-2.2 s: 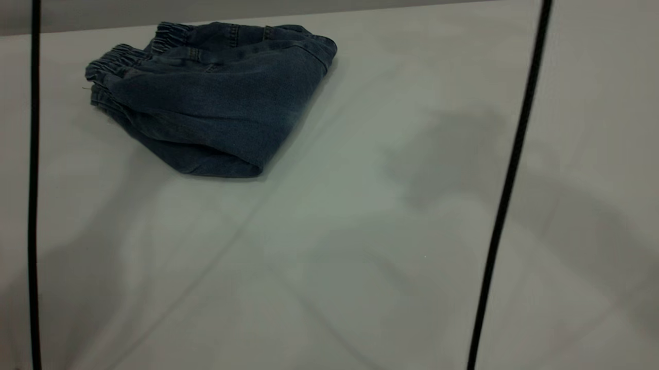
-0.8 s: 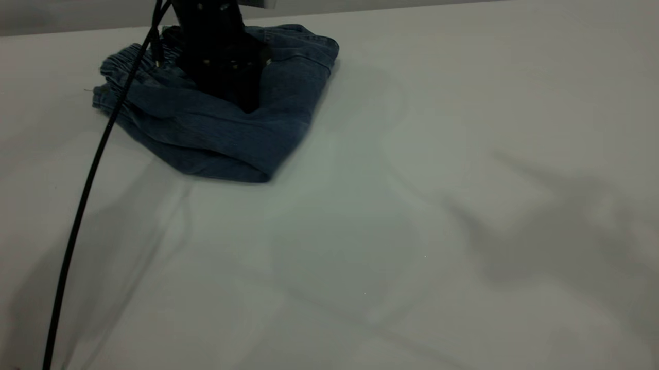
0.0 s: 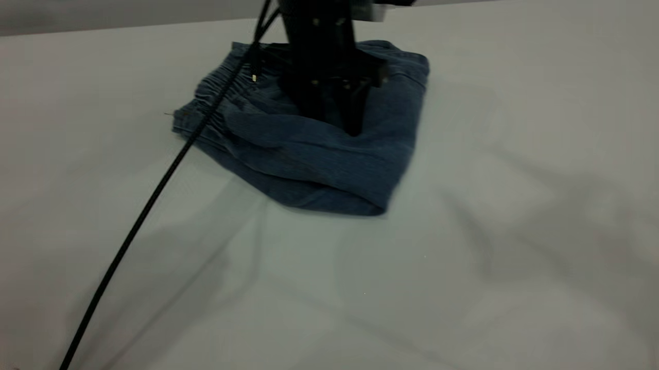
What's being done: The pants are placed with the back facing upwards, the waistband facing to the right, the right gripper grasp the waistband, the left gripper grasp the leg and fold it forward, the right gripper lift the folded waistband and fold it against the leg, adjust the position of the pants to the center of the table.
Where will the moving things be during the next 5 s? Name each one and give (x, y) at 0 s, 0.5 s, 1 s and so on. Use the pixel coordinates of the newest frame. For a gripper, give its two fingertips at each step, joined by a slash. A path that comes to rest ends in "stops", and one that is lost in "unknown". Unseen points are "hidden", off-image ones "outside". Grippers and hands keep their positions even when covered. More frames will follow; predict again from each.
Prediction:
folded blue denim pants: (313, 123) (319, 126) (319, 126) (319, 126) (320, 127) (325, 130) (333, 134) stops
left gripper: (312, 125)/(354, 136) (319, 125)/(363, 133) (329, 90)/(359, 102) (326, 90)/(327, 107) (324, 107)/(334, 124) (314, 117)/(354, 125) (332, 85)/(368, 94) outside outside outside outside

